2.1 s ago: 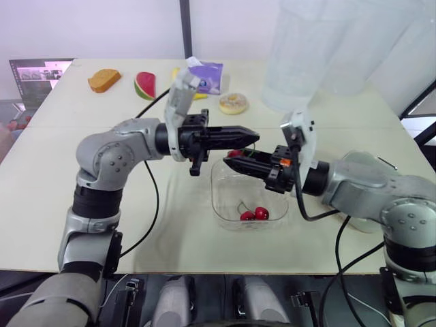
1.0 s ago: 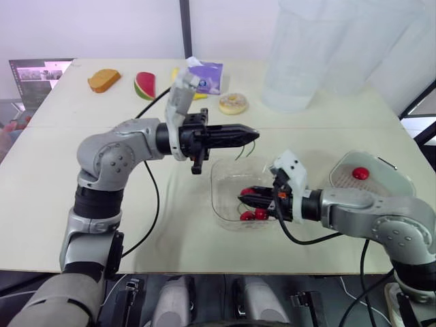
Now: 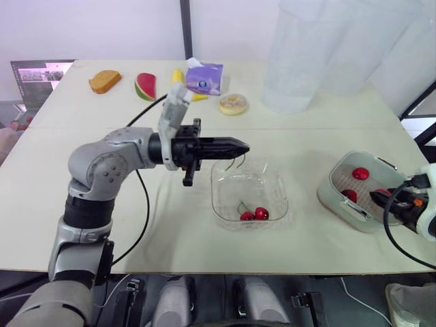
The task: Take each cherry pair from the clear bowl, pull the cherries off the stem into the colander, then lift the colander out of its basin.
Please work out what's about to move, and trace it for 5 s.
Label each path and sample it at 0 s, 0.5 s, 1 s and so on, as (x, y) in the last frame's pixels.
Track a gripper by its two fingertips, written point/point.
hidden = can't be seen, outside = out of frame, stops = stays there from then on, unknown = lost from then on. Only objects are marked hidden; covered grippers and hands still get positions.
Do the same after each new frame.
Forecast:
red cherry: (382, 195) (363, 202) (363, 200) (363, 200) (364, 201) (364, 201) (363, 200) stops
green forked cherry stem: (237, 157) (234, 158) (227, 165) (158, 171) (121, 172) (121, 173) hidden hidden hidden hidden hidden
left gripper: (249, 149)/(248, 146) (247, 151)/(245, 148) (240, 158)/(239, 155) (164, 164)/(162, 161) (126, 164)/(119, 159) (131, 166)/(113, 154) (167, 172)/(158, 148) (179, 200)/(175, 167) (184, 208)/(183, 172) (192, 213)/(193, 176) (195, 211)/(196, 176)
right gripper: (369, 193)/(379, 189) (351, 148)/(383, 132) (307, 214)/(328, 183) (305, 213)/(326, 182) (302, 209)/(322, 180) (299, 208)/(319, 179) (303, 208)/(324, 179) (318, 214)/(340, 186) (290, 207)/(302, 170) (270, 208)/(271, 174) (270, 219)/(267, 193)

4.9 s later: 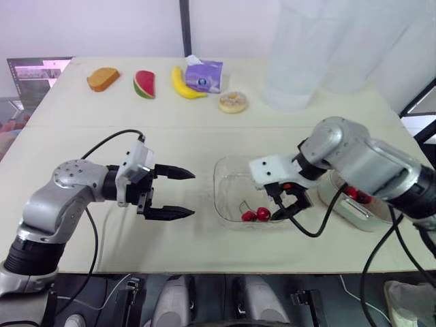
red cherry: (263, 214) (267, 215) (268, 208) (260, 177) (262, 158) (265, 166) (263, 168) (262, 169) (258, 165) (244, 162) (241, 169)
red cherry: (249, 217) (253, 217) (251, 215) (245, 187) (244, 163) (248, 167) (245, 169) (243, 170) (240, 167) (225, 163) (222, 167)
green forked cherry stem: (245, 207) (250, 207) (245, 206) (240, 174) (244, 147) (249, 151) (247, 152) (244, 154) (240, 151) (227, 148) (225, 154)
left gripper: (195, 212)/(196, 176) (197, 210)/(197, 175) (197, 206)/(197, 171) (201, 196)/(198, 164) (218, 163)/(212, 142) (245, 154)/(235, 138) (256, 156)/(246, 143) (257, 148)/(253, 146) (253, 146)/(251, 144) (242, 147)/(240, 144) (239, 155)/(238, 152)
right gripper: (270, 219)/(267, 191) (272, 223)/(266, 204) (270, 213)/(267, 202) (261, 184)/(260, 171) (258, 166)/(261, 150) (263, 175)/(262, 158) (262, 176)/(260, 158) (260, 177)/(259, 159) (256, 175)/(263, 153) (249, 175)/(258, 150) (233, 177)/(241, 153)

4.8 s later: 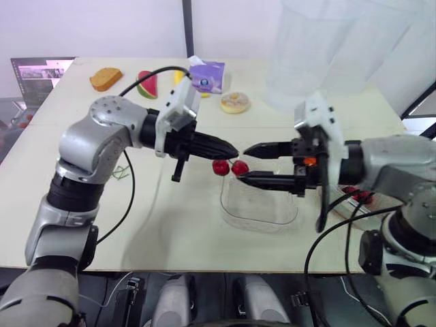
red cherry: (349, 193) (351, 193) hidden hidden hidden hidden (343, 188) (337, 182) hidden hidden hidden
red cherry: (240, 168) (242, 170) (243, 170) (253, 171) (301, 179) (350, 186) (379, 191) hidden hidden hidden hidden
red cherry: (221, 167) (223, 168) (224, 168) (225, 168) (225, 168) (225, 168) (226, 168) (227, 167) (230, 167) (230, 166) (237, 176)
green forked cherry stem: (224, 153) (226, 155) (227, 155) (229, 155) (230, 155) (232, 155) (233, 155) (235, 155) (238, 155) stops
left gripper: (238, 155)/(237, 151) (240, 156)/(239, 153) (242, 156)/(241, 153) (243, 156)/(242, 152) (243, 154)/(242, 151) (243, 153)/(242, 150) (243, 152)/(242, 149) (245, 152)/(244, 150) (249, 153)/(247, 150) stops
right gripper: (236, 177)/(243, 153) (229, 176)/(240, 154) (231, 174)/(238, 159) (242, 174)/(246, 165) (291, 180)/(293, 171) (339, 185)/(340, 178) (352, 171)/(364, 160) (299, 153)/(325, 134) (226, 174)/(244, 148) (216, 171)/(225, 157) (224, 180)/(234, 169)

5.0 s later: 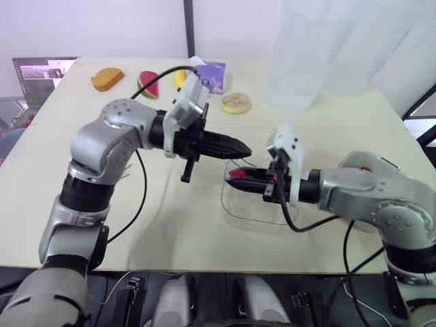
red cherry: hidden hidden (367, 194) (359, 193) (352, 192) hidden hidden hidden hidden hidden (350, 189)
red cherry: (237, 176) (264, 174) (384, 176) (379, 197) (376, 214) hidden hidden hidden hidden hidden (373, 202)
green forked cherry stem: (240, 158) (239, 156) (236, 157) (235, 159) (229, 160) (175, 156) (128, 164) (122, 171) hidden hidden hidden
left gripper: (251, 153)/(250, 151) (250, 151)/(249, 148) (247, 153)/(246, 150) (246, 155)/(244, 151) (239, 156)/(237, 152) (182, 151)/(181, 149) (132, 157)/(128, 153) (136, 155)/(122, 140) (152, 164)/(138, 139) (167, 189)/(160, 156) (183, 213)/(182, 173)
right gripper: (224, 180)/(234, 169) (249, 177)/(260, 168) (367, 176)/(377, 170) (341, 189)/(357, 168) (308, 204)/(328, 169) (271, 217)/(285, 176) (268, 212)/(282, 175) (275, 203)/(290, 169) (295, 202)/(313, 171) (320, 207)/(340, 180) (344, 213)/(367, 189)

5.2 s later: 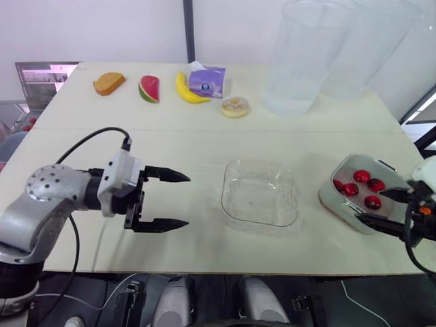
red cherry: (350, 189) (348, 189) (353, 192) (362, 184) (371, 178) (372, 180) (370, 177) (340, 149) (296, 131) (287, 142) (287, 144)
red cherry: (362, 176) (360, 175) (362, 176) (369, 166) (377, 159) (378, 161) (376, 159) (346, 132) (299, 116) (290, 127) (289, 130)
red cherry: (337, 186) (334, 185) (337, 183) (345, 174) (353, 167) (354, 169) (352, 166) (324, 141) (281, 127) (273, 139) (272, 142)
red cherry: (375, 185) (373, 184) (375, 185) (382, 176) (391, 171) (392, 173) (391, 170) (361, 143) (314, 126) (305, 134) (305, 136)
red cherry: (373, 202) (371, 201) (370, 198) (379, 189) (387, 184) (388, 186) (386, 183) (357, 156) (312, 137) (304, 144) (304, 146)
pale green colander: (368, 193) (366, 193) (367, 193) (374, 183) (382, 176) (383, 178) (381, 175) (350, 146) (304, 127) (297, 136) (296, 139)
left gripper: (189, 223)/(191, 180) (200, 214)/(198, 172) (200, 213)/(198, 172) (200, 214)/(199, 174) (201, 216)/(201, 175) (203, 215)/(203, 175) (206, 213)/(205, 172) (208, 210)/(207, 170) (211, 208)/(209, 168) (211, 207)/(209, 168) (206, 189)/(196, 155)
right gripper: (354, 215)/(378, 192) (343, 217)/(358, 199) (343, 213)/(355, 204) (352, 204)/(363, 196) (361, 198)/(372, 190) (363, 199)/(373, 191) (361, 198)/(371, 189) (333, 170)/(343, 160) (291, 150)/(301, 141) (284, 160)/(293, 152) (305, 157)/(320, 135)

